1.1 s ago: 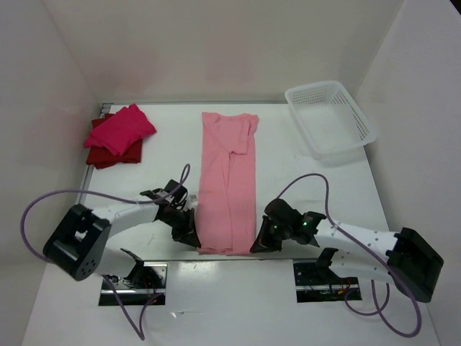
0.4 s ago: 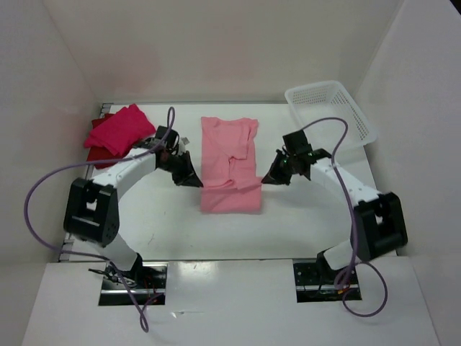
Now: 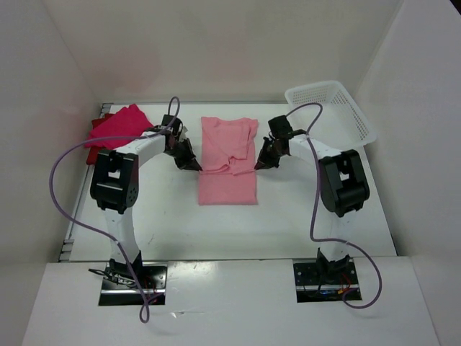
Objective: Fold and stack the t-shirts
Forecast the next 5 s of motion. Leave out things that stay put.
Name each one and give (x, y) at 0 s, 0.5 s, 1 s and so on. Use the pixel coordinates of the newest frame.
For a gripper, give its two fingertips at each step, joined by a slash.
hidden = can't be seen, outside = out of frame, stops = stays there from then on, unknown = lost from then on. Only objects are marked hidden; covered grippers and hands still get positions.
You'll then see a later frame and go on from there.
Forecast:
light pink t-shirt: (228, 161) (228, 161) (228, 161) (228, 159) (228, 159) (228, 159) (229, 159) (230, 161) (229, 181) (233, 179) (234, 177)
robot's left gripper: (201, 169)/(201, 169) (197, 159)/(200, 157) (210, 197)/(210, 197) (210, 202)/(210, 202) (206, 198)/(209, 197) (198, 197)/(204, 193) (199, 198)/(203, 195) (203, 200)/(203, 200) (193, 223)/(193, 223) (204, 159)/(204, 159) (205, 152)/(209, 149)
robot's right gripper: (257, 168)/(257, 168) (256, 157)/(259, 158) (225, 180)/(225, 180) (228, 168)/(228, 168) (235, 133)/(235, 133) (249, 183)/(255, 186) (251, 194)/(257, 197) (255, 199)/(255, 199) (256, 227)/(256, 227) (264, 160)/(264, 160) (263, 157)/(263, 157)

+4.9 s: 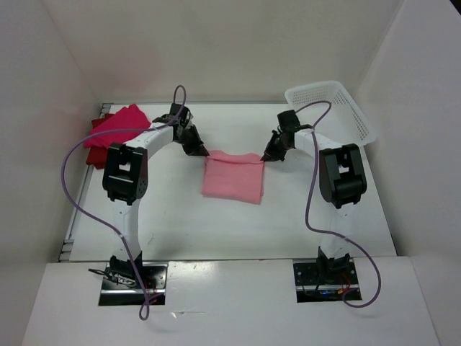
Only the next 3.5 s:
light pink t-shirt: (233, 177) (234, 176) (235, 175) (235, 174) (236, 174) (212, 164) (162, 145) (128, 131)
robot's left gripper: (208, 155)/(208, 154) (205, 145)/(209, 143) (214, 189)/(218, 187) (209, 188)/(219, 183) (203, 180)/(215, 173) (231, 160)/(231, 160) (150, 101)/(151, 100) (120, 163)/(125, 143)
robot's right gripper: (263, 160)/(263, 160) (263, 144)/(264, 145) (236, 163)/(236, 163) (231, 155)/(231, 155) (233, 132)/(242, 135) (262, 147)/(269, 152) (273, 163)/(279, 168) (269, 171)/(278, 178)

